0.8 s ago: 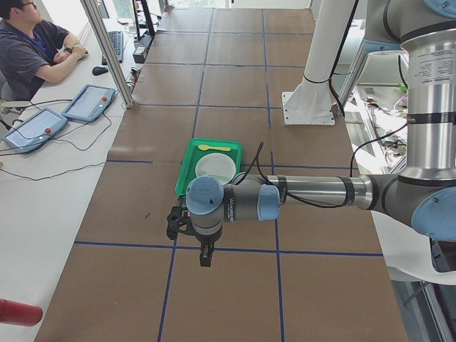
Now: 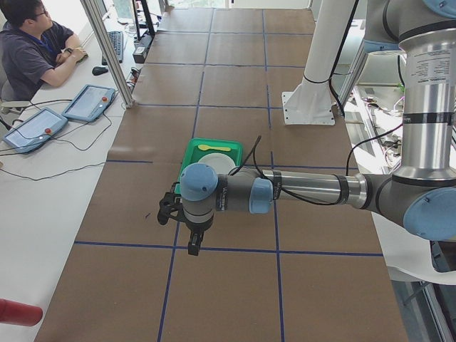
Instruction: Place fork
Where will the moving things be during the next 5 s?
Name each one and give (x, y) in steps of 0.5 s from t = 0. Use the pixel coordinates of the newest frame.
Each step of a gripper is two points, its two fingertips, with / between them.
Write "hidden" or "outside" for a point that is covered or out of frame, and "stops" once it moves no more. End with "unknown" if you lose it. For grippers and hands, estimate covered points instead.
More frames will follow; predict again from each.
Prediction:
pale green plastic fork: hidden hidden (214, 176) (214, 176) (214, 176) (214, 176) (214, 176) (214, 174) (214, 174) (211, 180) (208, 186)
black robot gripper: (193, 254)/(194, 250) (199, 222)/(200, 218) (205, 189)/(206, 186) (212, 176)/(212, 172) (217, 178)/(218, 175) (217, 180)/(218, 176) (217, 180)/(217, 177) (216, 178)/(217, 175) (216, 177)/(216, 174) (213, 183)/(214, 181) (211, 190)/(212, 187)

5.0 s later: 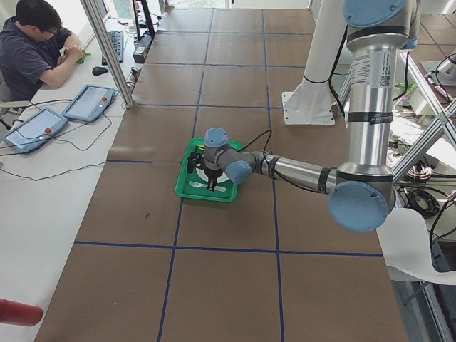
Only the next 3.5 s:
black robot gripper: (211, 190)/(212, 187) (191, 196)/(192, 193) (171, 203)/(172, 198) (179, 221)/(180, 217) (194, 243)/(195, 238) (207, 262)/(207, 258) stops

